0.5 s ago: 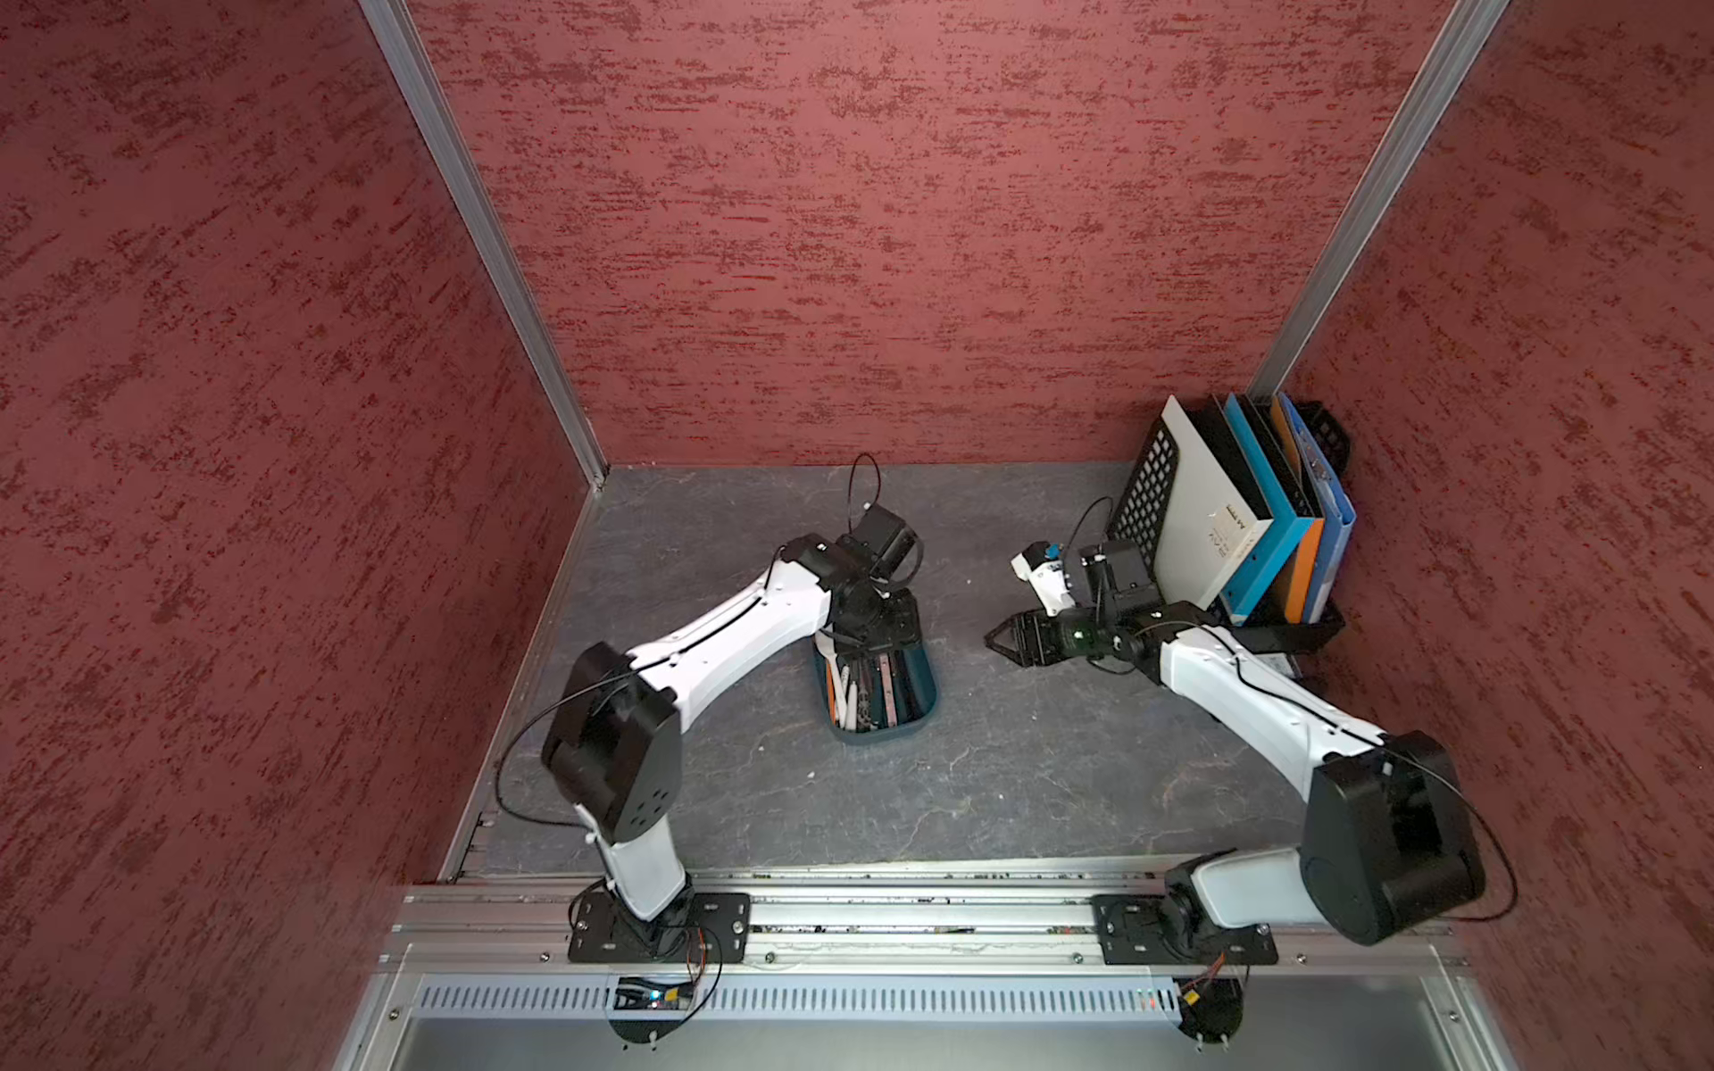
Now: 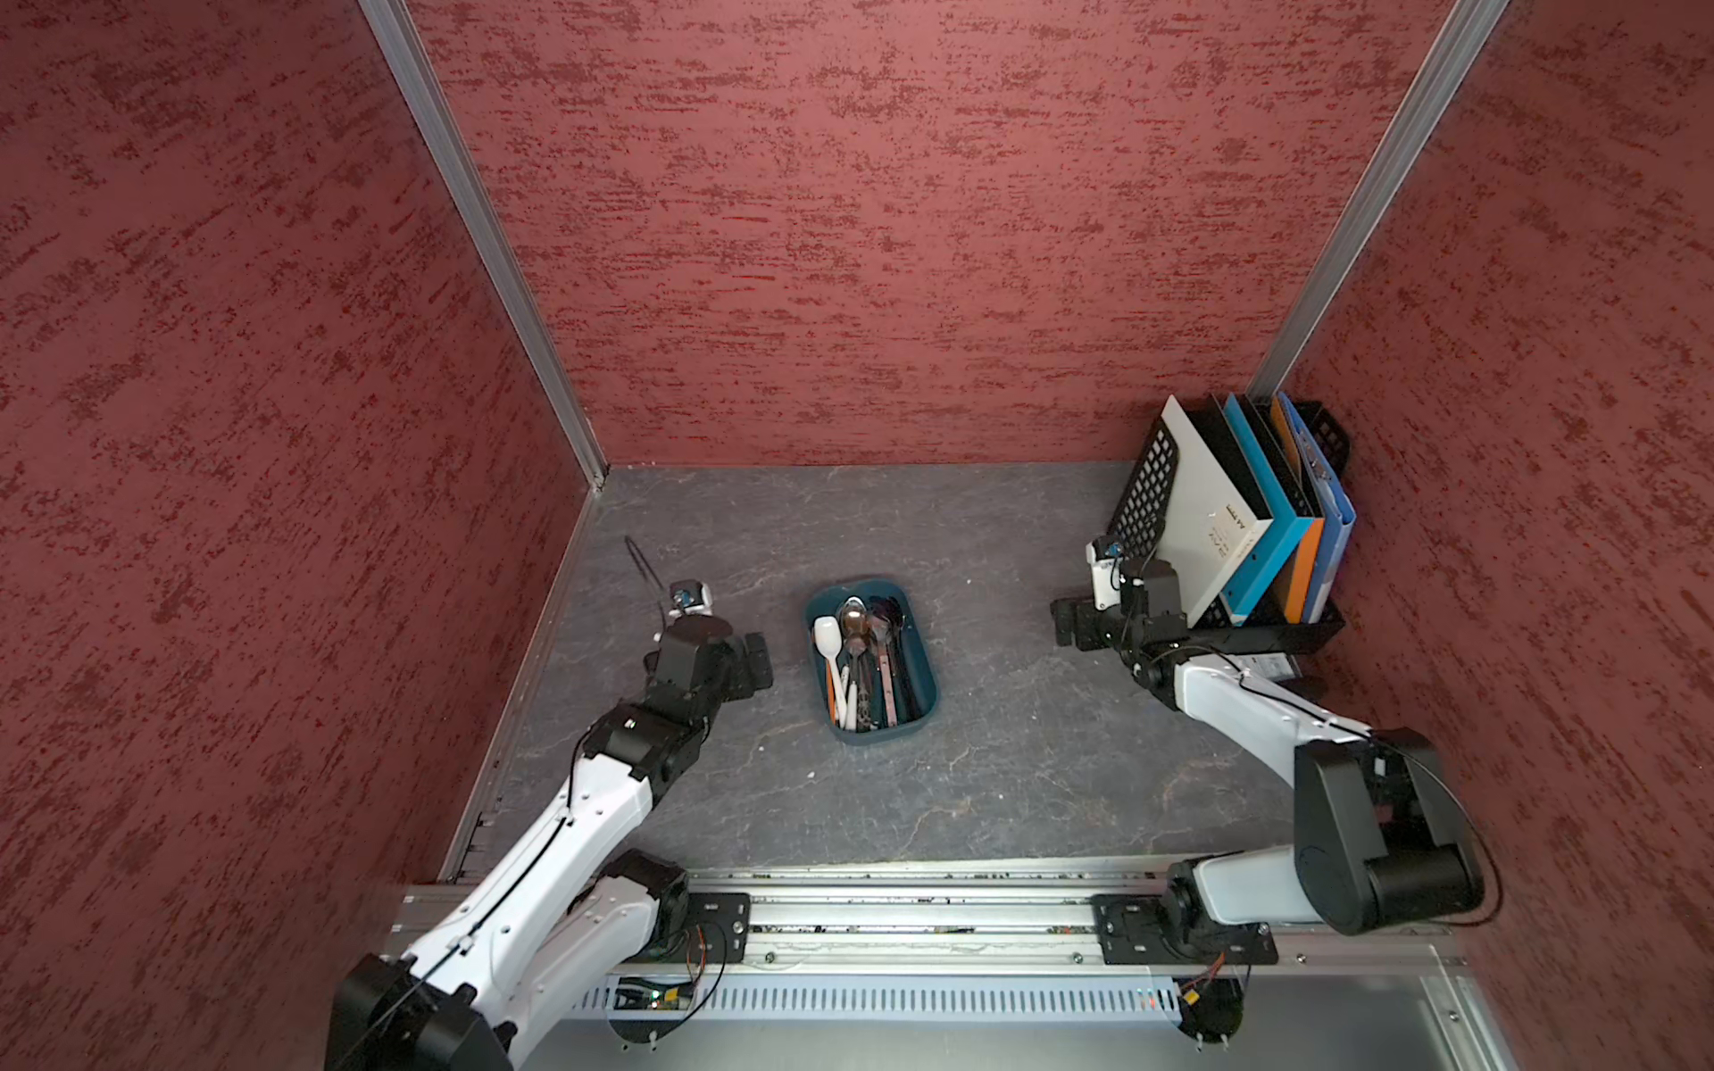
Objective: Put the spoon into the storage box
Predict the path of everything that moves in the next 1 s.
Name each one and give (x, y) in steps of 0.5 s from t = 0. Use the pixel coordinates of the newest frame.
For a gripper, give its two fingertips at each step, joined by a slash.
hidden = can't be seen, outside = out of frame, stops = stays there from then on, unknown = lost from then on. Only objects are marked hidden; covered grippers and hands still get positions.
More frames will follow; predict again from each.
robot's left gripper: (686, 652)/(756, 640) (652, 638)/(716, 623) (660, 605)/(722, 596)

